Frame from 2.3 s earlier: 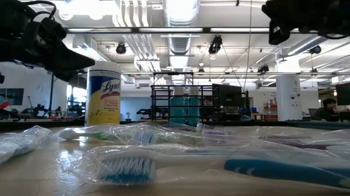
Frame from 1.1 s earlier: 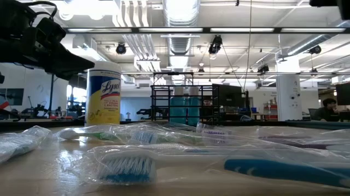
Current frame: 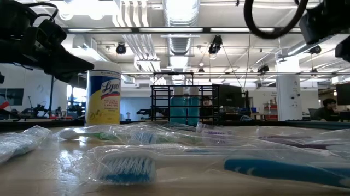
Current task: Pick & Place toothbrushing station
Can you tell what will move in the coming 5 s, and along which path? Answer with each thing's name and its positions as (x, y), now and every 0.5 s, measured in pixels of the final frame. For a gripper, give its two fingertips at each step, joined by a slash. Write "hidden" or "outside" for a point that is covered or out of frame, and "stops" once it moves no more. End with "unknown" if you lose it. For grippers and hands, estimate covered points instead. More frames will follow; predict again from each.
wrapped red and white toothbrush: (347, 137) (346, 134) (340, 121) (297, 15) (280, 2) (278, 2) (291, 7) (290, 22) (287, 21) (266, 7) (207, 7)
robot's left gripper: (91, 69)/(90, 69) (91, 69)/(90, 69) (91, 69)/(90, 69) (91, 69)/(90, 69) (91, 69)/(90, 69) (91, 69)/(90, 69) (93, 64)/(93, 64) (94, 60)/(94, 59) (94, 60)/(94, 60) (95, 56)/(95, 56) (95, 57)/(95, 56)
robot's right gripper: outside outside outside outside outside outside outside (301, 4)/(300, 4) (296, 1)/(296, 1) outside outside

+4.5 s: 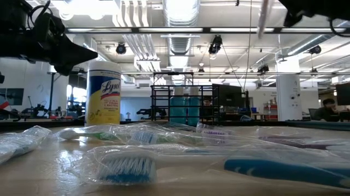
wrapped red and white toothbrush: (266, 7) (207, 7) (197, 29) (207, 50) (209, 65) (206, 77) (203, 88) (203, 91) stops
robot's left gripper: (95, 56)/(95, 56) (95, 57)/(95, 56) (95, 57)/(95, 56) (95, 59)/(95, 59) (95, 60)/(95, 59) (95, 62)/(94, 62) (95, 62)/(94, 62) (95, 62)/(94, 62) (95, 62)/(94, 62) (94, 63)/(94, 62) (94, 66)/(94, 65)
robot's right gripper: outside outside (201, 21)/(201, 22) (213, 46)/(213, 46) (201, 61)/(201, 61) (202, 78)/(202, 78) (202, 83)/(202, 83) (202, 80)/(203, 83) (219, 53)/(219, 58) (242, 30)/(240, 34) (261, 16)/(260, 17)

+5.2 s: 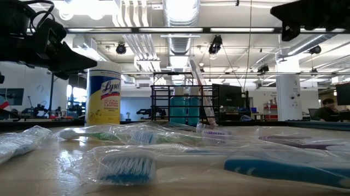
robot's right gripper: (270, 12)/(270, 12) (273, 38)/(273, 38) (266, 42)/(266, 42) (259, 69)/(259, 69) (248, 83)/(247, 84) (252, 124)/(251, 125) (260, 149)/(257, 143) (243, 115)/(243, 115) (232, 36)/(232, 37) (242, 95)/(244, 98) (247, 130)/(251, 130)

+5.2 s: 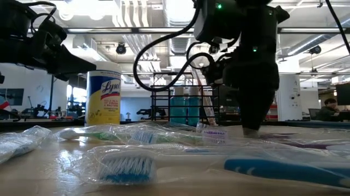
wrapped purple and white toothbrush: (270, 135) (265, 121) (263, 105) (274, 79) (286, 53) (295, 36) (281, 10) (241, 7) (215, 20) (205, 43) (201, 51)
robot's right gripper: (250, 148)/(253, 143) (250, 137)/(249, 136) (230, 75)/(230, 76) outside (290, 1)/(290, 1) (295, 14)/(295, 15) outside outside outside (201, 25)/(201, 25) (198, 49)/(198, 49)

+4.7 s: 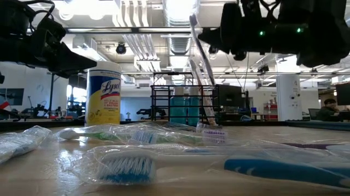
wrapped purple and white toothbrush: (203, 51) (200, 51) (196, 56) (192, 62) (190, 67) (196, 72) (206, 76) (211, 83) (206, 88) stops
robot's right gripper: (199, 38)/(199, 39) (197, 40)/(197, 40) (196, 42)/(196, 42) (190, 37)/(190, 37) (185, 54)/(186, 54) (196, 61)/(197, 61) (212, 64)/(212, 64) (218, 84)/(218, 84) (218, 68)/(218, 68) outside outside

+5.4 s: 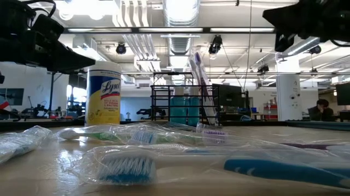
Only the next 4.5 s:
robot's left gripper: (92, 66)/(92, 66) (93, 67)/(93, 66) (93, 67)/(93, 66) (86, 39)/(86, 39) (90, 51)/(90, 50) (92, 44)/(92, 44) (73, 32)/(73, 32) (69, 33)/(66, 31) (68, 38)/(66, 35) (65, 39)/(63, 37)
robot's right gripper: (263, 14)/(263, 14) (277, 12)/(277, 12) (283, 0)/(282, 0) (282, 10)/(282, 11) (281, 11)/(281, 11) (283, 1)/(283, 1) (238, 21)/(238, 21) (236, 70)/(235, 71) (247, 83)/(246, 90) (252, 133)/(252, 132)

